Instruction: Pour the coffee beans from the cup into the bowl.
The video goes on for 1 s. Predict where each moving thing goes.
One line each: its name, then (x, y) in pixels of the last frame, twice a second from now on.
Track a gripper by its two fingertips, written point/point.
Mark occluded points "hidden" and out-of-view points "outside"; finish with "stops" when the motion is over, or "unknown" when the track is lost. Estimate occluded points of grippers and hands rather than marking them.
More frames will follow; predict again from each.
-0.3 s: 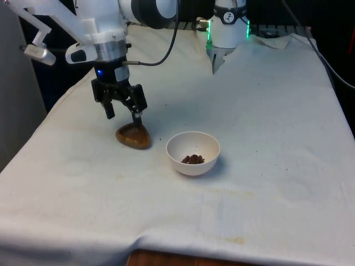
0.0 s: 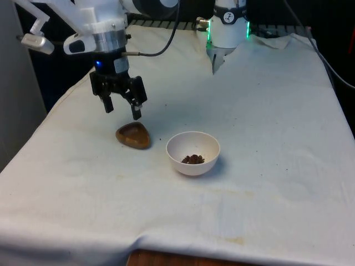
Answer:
robot gripper: (110, 111)/(137, 117) (109, 99)/(138, 106) (111, 81)/(140, 87)

